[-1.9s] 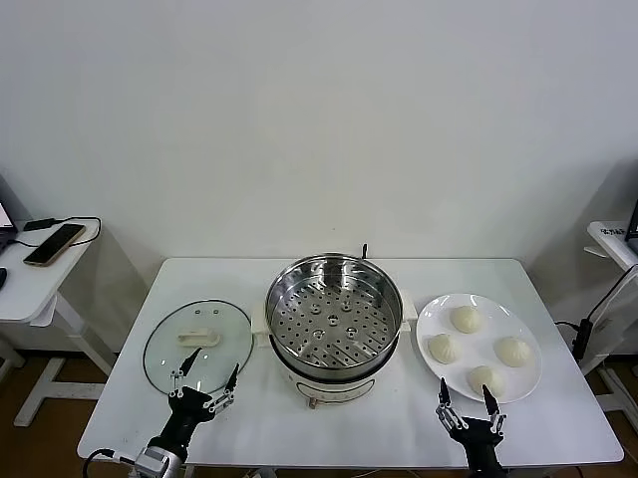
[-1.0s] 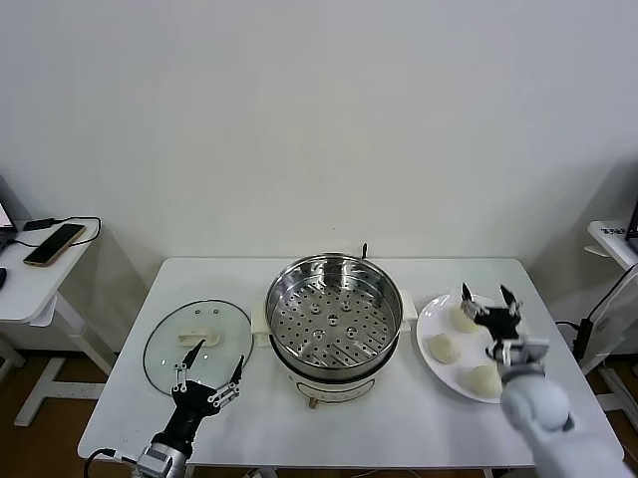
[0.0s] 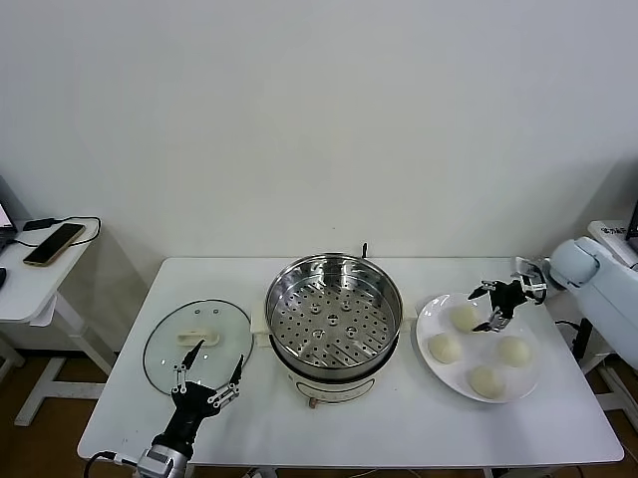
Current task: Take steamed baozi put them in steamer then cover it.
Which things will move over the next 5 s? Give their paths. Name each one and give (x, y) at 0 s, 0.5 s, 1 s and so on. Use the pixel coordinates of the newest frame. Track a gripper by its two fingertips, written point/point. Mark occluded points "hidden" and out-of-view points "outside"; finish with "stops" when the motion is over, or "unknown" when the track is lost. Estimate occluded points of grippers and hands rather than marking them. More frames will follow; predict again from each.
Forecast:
white baozi: (466, 319) (466, 319) (465, 318) (463, 298) (413, 256) (381, 260) (357, 277) (333, 294) stops
right gripper: (472, 331)/(469, 298) (473, 331)/(464, 302) (471, 332)/(461, 304) (469, 311)/(457, 286) (425, 264)/(403, 245) (396, 265)/(369, 250) (373, 278)/(342, 267) (351, 292)/(316, 285) (406, 283)/(377, 261) (449, 315)/(429, 285) (457, 354)/(444, 322)

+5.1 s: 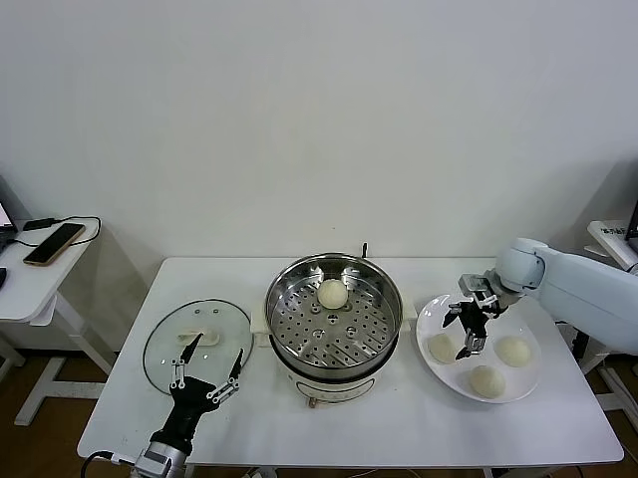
white baozi: (445, 348) (445, 348) (448, 334) (406, 301) (363, 281) (321, 311) (299, 327) stops
right gripper: (456, 358)/(443, 327) (447, 362)/(436, 333) (449, 348)/(441, 322) (409, 315)/(396, 287) (368, 295)/(353, 266) (325, 323)/(312, 296) (304, 341)/(289, 311) (317, 331)/(298, 299) (389, 299)/(366, 264) (480, 336)/(455, 303) (495, 379)/(474, 345)

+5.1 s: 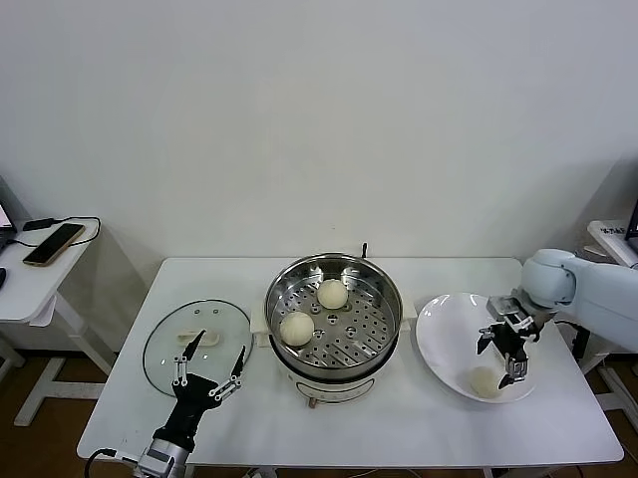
white baozi: (486, 380) (486, 380) (484, 372) (465, 325) (409, 276) (361, 313) (349, 341) (346, 352) stops
right gripper: (498, 387)/(477, 354) (494, 395)/(476, 363) (493, 387)/(478, 359) (475, 337)/(457, 311) (424, 284)/(397, 264) (380, 315)/(346, 306) (368, 339)/(333, 335) (369, 347)/(322, 346) (374, 325)/(326, 323) (439, 290)/(405, 265) (504, 324)/(485, 290)

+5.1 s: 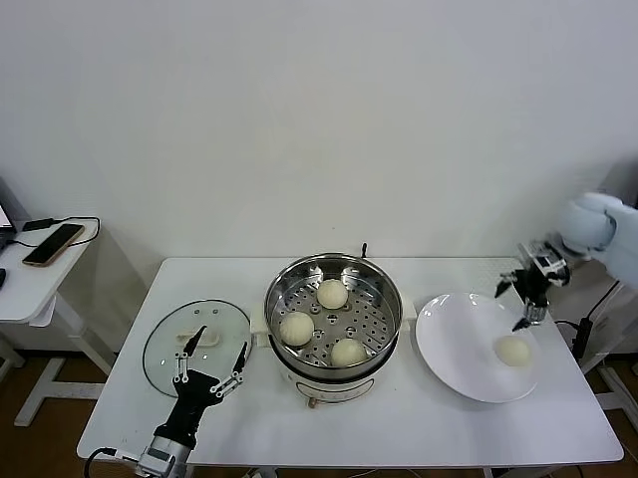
white baozi: (513, 351) (513, 351) (513, 350) (507, 338) (477, 297) (410, 283) (384, 294) (373, 309) stops
right gripper: (512, 331)/(495, 297) (519, 358)/(505, 325) (516, 363)/(504, 333) (511, 350)/(501, 325) (482, 309)/(470, 283) (418, 294)/(402, 268) (390, 304)/(375, 280) (378, 319)/(363, 295) (380, 322)/(360, 295) (353, 306)/(336, 270) (372, 283)/(372, 253)

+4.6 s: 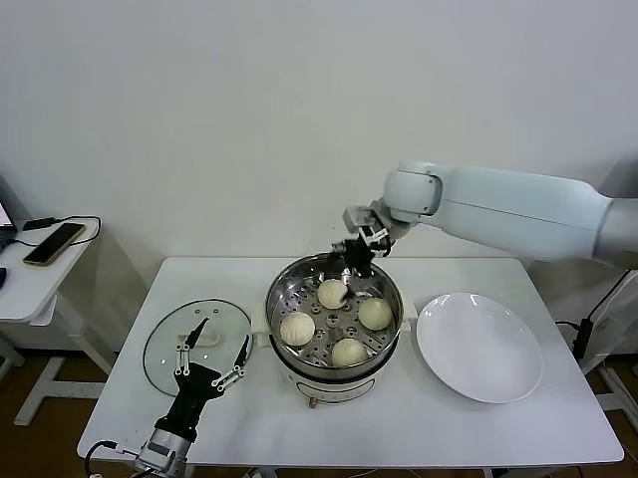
glass lid with white handle: (197, 348) (197, 348) (197, 348) (197, 348) (197, 348) (197, 348) (197, 348) (197, 348) (196, 348) (184, 328) (194, 296)
left gripper: (207, 318)/(248, 335) (199, 315)/(234, 333) (191, 312)/(219, 331) (185, 310)/(207, 330) (189, 313)/(202, 333) (192, 316)/(198, 336) (195, 311)/(198, 333) (197, 307)/(197, 330) (199, 318)/(198, 325) (184, 297)/(183, 304) (190, 261)/(189, 268)
right gripper: (342, 300)/(328, 261) (383, 277)/(389, 250) (423, 254)/(449, 238) (458, 241)/(499, 236) (468, 272)/(509, 270) (477, 303)/(519, 305) (481, 305)/(523, 307) (484, 307)/(527, 309) (482, 306)/(525, 308) (479, 304)/(522, 306) (476, 302)/(519, 303)

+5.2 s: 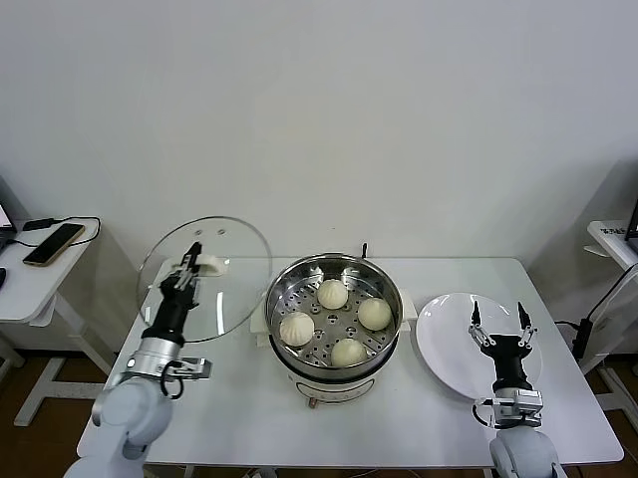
glass lid with white handle: (204, 279) (281, 281) (320, 303) (334, 309) stops
left gripper: (198, 242)/(197, 250) (279, 238)/(278, 246) (318, 259)/(317, 267) (335, 265)/(334, 273) (336, 269)/(335, 277) (336, 270)/(335, 278) (335, 270)/(334, 278) (335, 270)/(334, 278) (332, 263)/(331, 285) (290, 254)/(305, 274) (248, 246)/(278, 263)
right gripper: (476, 301)/(518, 302) (474, 301)/(515, 302) (473, 300)/(514, 303) (474, 301)/(516, 304) (475, 302)/(517, 304) (474, 303)/(516, 304) (473, 304)/(514, 305) (472, 304)/(513, 306) (472, 304)/(513, 305) (467, 306)/(507, 308) (462, 309)/(500, 312)

